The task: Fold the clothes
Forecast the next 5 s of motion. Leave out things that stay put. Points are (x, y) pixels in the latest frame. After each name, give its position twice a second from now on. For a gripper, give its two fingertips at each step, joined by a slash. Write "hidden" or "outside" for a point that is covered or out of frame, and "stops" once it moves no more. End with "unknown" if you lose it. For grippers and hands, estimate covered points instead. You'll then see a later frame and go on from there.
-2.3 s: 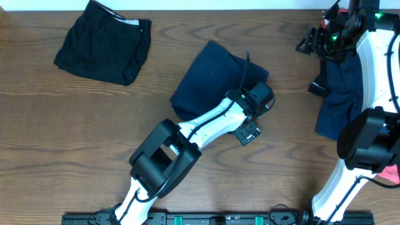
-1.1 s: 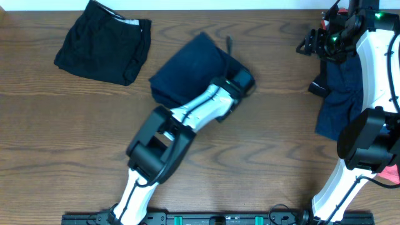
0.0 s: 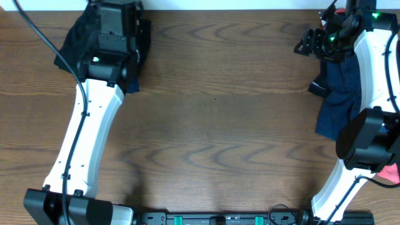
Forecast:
folded navy blue shorts: (114, 55) (68, 55) (51, 66) (60, 62) (71, 52) (82, 40) (88, 39) (92, 38) (96, 38) stops
robot's left gripper: (103, 23)/(104, 23) (42, 40)/(42, 40) (33, 55)/(34, 54) (58, 51)/(58, 50) (85, 37)/(86, 36) (101, 20)/(101, 19) (100, 22)/(118, 0) (96, 22)/(123, 10) (83, 34)/(112, 27) (85, 44)/(110, 37) (93, 47)/(117, 41)
robot's right gripper: (295, 50)/(314, 55) (288, 50)/(307, 55) (283, 50)/(302, 54) (284, 50)/(303, 54) (284, 50)/(304, 54) (285, 50)/(305, 54) (280, 51)/(300, 54) (276, 50)/(296, 52) (276, 50)/(296, 52) (275, 50)/(295, 53) (270, 49)/(293, 51)

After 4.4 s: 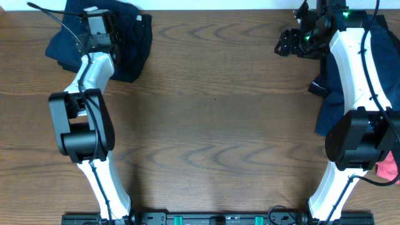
robot's left gripper: (81, 42)/(107, 35) (92, 48)/(116, 42) (79, 14)/(113, 6) outside (60, 14)/(101, 4) (63, 24)/(103, 16) (63, 24)/(103, 16) (63, 24)/(103, 16) (63, 24)/(103, 16) (63, 24)/(103, 16) (68, 35)/(108, 29)
robot's right gripper: (276, 50)/(296, 52) (271, 51)/(292, 52) (275, 33)/(305, 33) (323, 10)/(374, 2) (343, 29)/outside (323, 54)/(372, 50) (293, 112)/(330, 107) (286, 125)/(318, 122) stops

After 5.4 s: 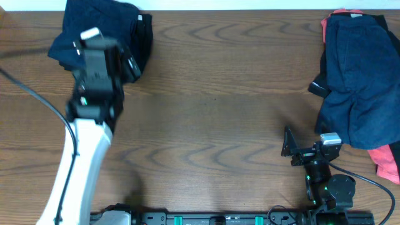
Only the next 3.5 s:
robot's left gripper: (91, 71)/(124, 58) (102, 125)/(131, 112) (102, 135)/(130, 123) (101, 133)/(130, 125) stops

